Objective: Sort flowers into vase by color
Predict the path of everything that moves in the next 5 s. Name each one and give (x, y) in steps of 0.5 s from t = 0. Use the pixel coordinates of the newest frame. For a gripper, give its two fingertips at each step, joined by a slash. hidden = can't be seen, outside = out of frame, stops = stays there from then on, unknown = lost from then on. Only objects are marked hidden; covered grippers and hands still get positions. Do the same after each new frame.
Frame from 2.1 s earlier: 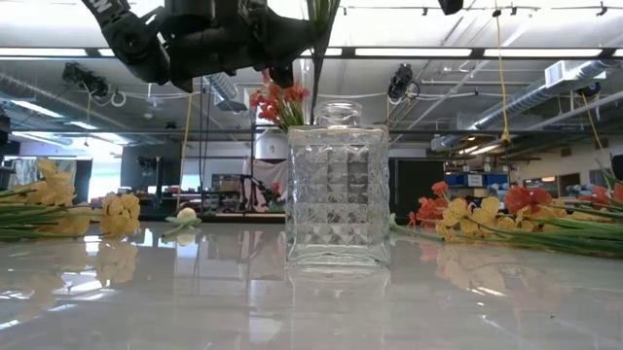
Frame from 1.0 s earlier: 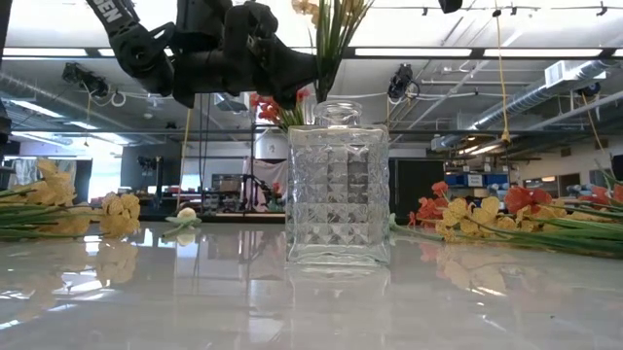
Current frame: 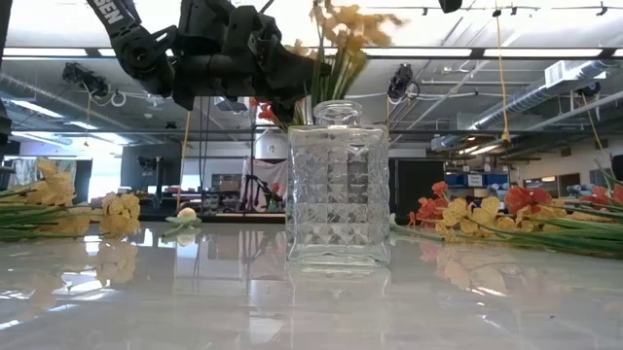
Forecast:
robot's left gripper: (333, 77)/(330, 69) (327, 82)/(321, 64) (315, 94)/(306, 72) (282, 104)/(275, 83) (243, 107)/(240, 83) (199, 128)/(206, 104) (165, 138)/(185, 115) (199, 120)/(220, 98) (169, 137)/(196, 117) (43, 89)/(82, 75) outside

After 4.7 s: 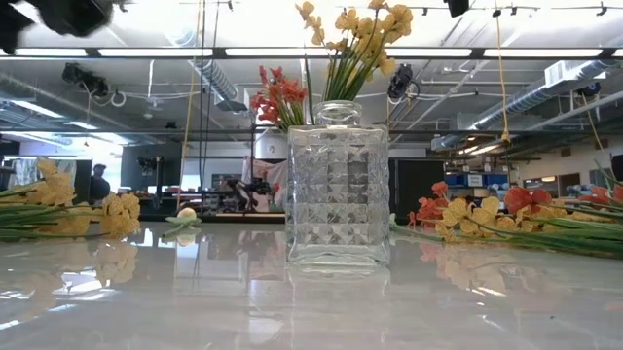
yellow flower bunch: (56, 210) (56, 210) (56, 210) (56, 210) (56, 210) (58, 210) (59, 210) (60, 210) (60, 210) (71, 211) (73, 211)
robot's left gripper: (8, 52)/(47, 30) outside outside outside outside outside outside outside outside outside outside

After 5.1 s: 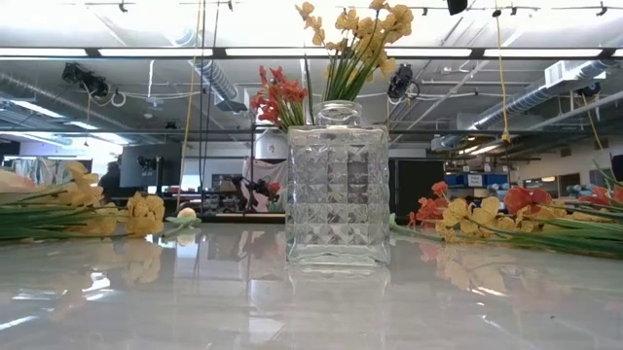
yellow flower bunch: (73, 211) (75, 209) (107, 213) stops
cream rose with green stem: (10, 183) (19, 146) (60, 23) (53, 23) (104, 25) (183, 30) (240, 36) (283, 38) (314, 37) (332, 31) (339, 31)

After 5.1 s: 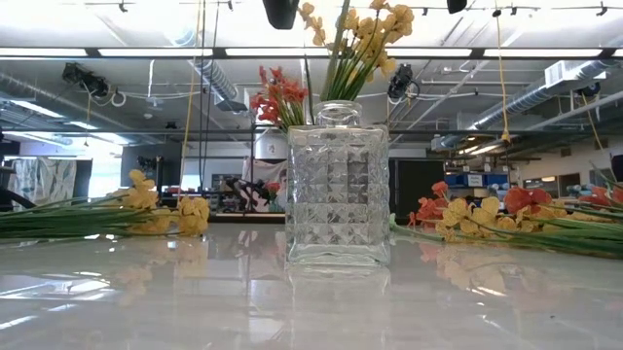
cream rose with green stem: (341, 31) (349, 35) (346, 38) (343, 49) (344, 80) (344, 95) stops
robot's left gripper: outside outside outside outside outside (345, 19)/outside (311, 71)/(311, 48) (229, 128)/(223, 115) (174, 125)/(170, 114) (127, 111)/(131, 102) (100, 107)/(119, 99)

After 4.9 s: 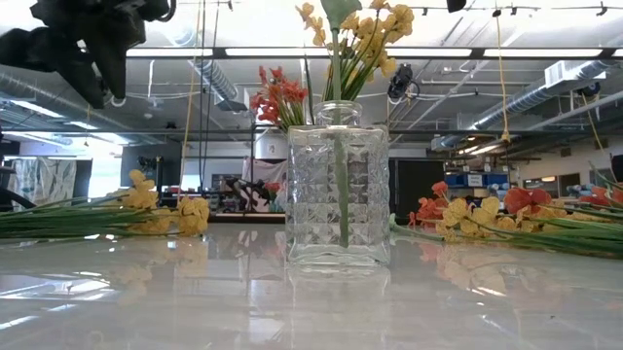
yellow flower bunch: (107, 213) (107, 213) (107, 213) (107, 213) (107, 213) (107, 213) (107, 213) (107, 214) (109, 215) (112, 207) (146, 170)
robot's left gripper: (101, 108)/(119, 99) (76, 106)/(94, 98) (63, 106)/(80, 99) (61, 121)/(79, 117) (44, 157)/(82, 156) (41, 198)/(83, 202) (44, 222)/(81, 229) (56, 224)/(68, 227) (60, 225)/(63, 226) (61, 216)/(63, 216) (122, 171)/(124, 171)

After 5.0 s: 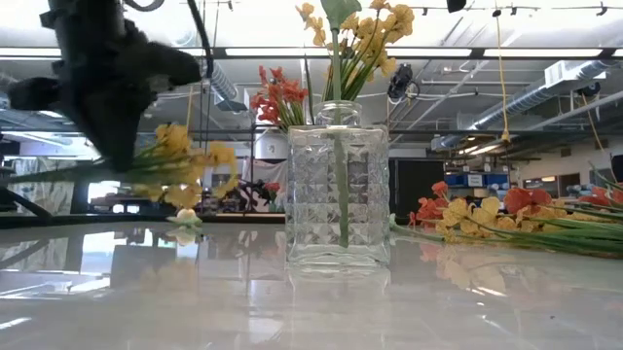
yellow flower bunch: (146, 170) (175, 137) (222, 92) (263, 64) (274, 34) (290, 31) (303, 31) (312, 37) (319, 44) (322, 50) (325, 61)
robot's left gripper: (122, 171)/(124, 171) (161, 137)/(164, 136) (210, 100)/(212, 99) (251, 69)/(252, 68) (270, 39)/(271, 38) (282, 22)/(283, 20) (306, 32)/(307, 31) (317, 38)/(317, 37) (323, 48)/(323, 47) (319, 58)/(320, 58) (314, 70)/(315, 69)

